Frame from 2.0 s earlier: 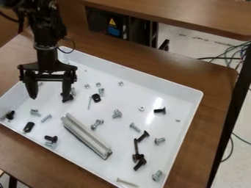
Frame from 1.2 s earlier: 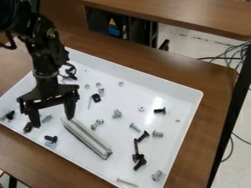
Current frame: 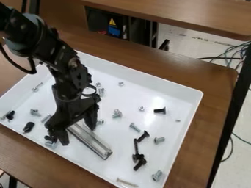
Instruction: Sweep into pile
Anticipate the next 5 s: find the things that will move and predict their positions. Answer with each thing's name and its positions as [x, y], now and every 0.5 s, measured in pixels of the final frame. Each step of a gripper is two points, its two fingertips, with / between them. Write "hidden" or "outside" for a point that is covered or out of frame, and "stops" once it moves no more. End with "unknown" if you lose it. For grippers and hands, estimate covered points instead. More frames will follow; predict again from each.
aluminum extrusion bar: [87, 136] [86, 143] [92, 147] [111, 167] [136, 172] [153, 164] [155, 153] [127, 123] [87, 98] [63, 94] [57, 108]
long thin black screw: [136, 147] [136, 147] [136, 147] hidden hidden [136, 147] [136, 147] [113, 139] [84, 127] [81, 112] [81, 109]
black countersunk screw: [138, 157] [138, 157] [138, 157] hidden hidden [137, 158] [134, 159] [125, 152] [125, 137] [139, 135] [141, 136]
large silver bolt: [157, 175] [157, 175] [157, 175] [157, 175] [157, 175] [158, 173] [164, 161] stops
black countersunk screw: [143, 137] [143, 137] [143, 137] hidden hidden [143, 137] [143, 137] [118, 120] [76, 102] [53, 97] [42, 108]
black round-head bolt: [140, 164] [140, 164] [140, 164] [140, 164] hidden [147, 155] [146, 147] hidden hidden hidden hidden
black countersunk screw: [160, 111] [160, 111] [160, 111] [160, 111] hidden [160, 111] hidden hidden hidden hidden [66, 62]
black square nut: [96, 98] [96, 98] hidden [96, 98] [96, 98] [96, 98] [96, 98] [96, 98] [78, 90] [60, 84] hidden
black round-head bolt: [51, 139] [51, 139] [51, 139] [51, 139] [51, 139] [51, 139] [51, 139] [51, 139] [51, 139] [51, 139] [46, 132]
slim silver screw: [46, 118] [46, 118] [46, 118] [46, 118] [46, 118] [46, 118] [46, 118] [46, 118] [46, 118] [45, 120] [42, 128]
silver bolt with nut: [97, 124] [97, 124] hidden [97, 124] [97, 124] [97, 124] [97, 124] [97, 124] [78, 123] [85, 106] [91, 104]
short silver bolt: [117, 114] [117, 114] hidden [117, 114] [117, 114] [117, 114] [117, 114] [108, 108] [72, 96] [49, 91] [36, 93]
short black bolt: hidden hidden [67, 98] [67, 98] [67, 98] [67, 98] [67, 98] [67, 98] [65, 97] [41, 95] [23, 101]
robot gripper: [65, 145]/[92, 130] [72, 146]/[89, 136] [81, 142]/[98, 138] [105, 157]/[122, 161] [133, 161]/[150, 169] [150, 154]/[166, 162] [153, 142]/[168, 150] [126, 114]/[139, 120] [84, 91]/[98, 96] [61, 88]/[75, 92] [54, 100]/[69, 105]

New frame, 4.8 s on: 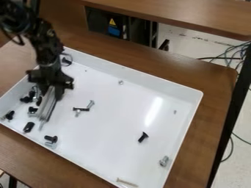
aluminum extrusion bar: [47, 103] [73, 116] [106, 140] [141, 172] [147, 171] [156, 164] [151, 159] [118, 136] [70, 114] [31, 98] [29, 102]
black countersunk screw: [143, 137] [138, 135] [131, 137] [123, 146] [128, 155] [132, 158] [125, 150] [100, 132] [59, 123] [24, 117] [24, 120]
large silver bolt: [164, 161] [164, 161] [164, 161] [164, 161] [164, 161] [164, 161] [165, 156] [163, 152] [160, 145] [160, 138] [162, 133]
black countersunk screw: [39, 101] [48, 117] [50, 125] [42, 121] [38, 121] [38, 121] [38, 121] [38, 121] [26, 116] [14, 112] [13, 114]
black round-head bolt: hidden hidden [36, 101] [36, 101] [36, 101] [36, 101] [36, 101] [36, 101] [26, 101] [17, 101] [16, 103]
black round-head bolt: [51, 139] [39, 122] [33, 112] [33, 112] [33, 112] [33, 112] [33, 112] [33, 112] [21, 110] [9, 109] [8, 111]
slim silver screw: [42, 124] [43, 133] [44, 138] stops
silver bolt: [33, 115] [32, 116] [31, 117] [31, 117] [31, 117] [31, 117] [31, 117] [31, 117] [24, 120] [17, 123] [16, 124]
silver bolt with nut: [91, 104] hidden hidden [73, 107] [75, 106] [77, 105] [76, 105] [76, 105] hidden hidden hidden
short silver bolt: [36, 93] [35, 93] [35, 92] [35, 92] [35, 92] [35, 92] [35, 92] [35, 92] [28, 91] [22, 91] [21, 93]
short black bolt: [26, 100] [18, 104] [13, 106] stops
robot gripper: [44, 96]/[58, 100] [70, 106]/[85, 111] [101, 128]/[118, 134] [135, 161]/[152, 168] [141, 160]/[159, 167] [151, 154]/[168, 161] [147, 148]/[163, 155] [114, 126]/[129, 132] [67, 106]/[82, 111] [31, 91]/[45, 96] [29, 94]/[43, 99]

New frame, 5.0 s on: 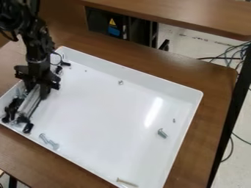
aluminum extrusion bar: [29, 102] [49, 104] [83, 126] [108, 140] [130, 134] [127, 114] [99, 96] [79, 87] [63, 91] [65, 105] [80, 118]
black countersunk screw: [24, 120] [25, 125] [24, 127] stops
large silver bolt: [162, 133] [160, 136] [158, 141] [159, 145] [158, 141] stops
black oblong nut: [28, 128] [35, 130] stops
short silver bolt: [21, 93] [27, 94] stops
robot gripper: [29, 94]/[43, 99] [48, 94]/[62, 101] [83, 115]/[97, 122] [109, 129]/[123, 138] [129, 125]/[142, 133] [124, 106]/[138, 112] [96, 91]/[109, 94] [74, 82]/[87, 85] [57, 87]/[71, 89] [60, 100]/[74, 103] [75, 113]/[91, 115]

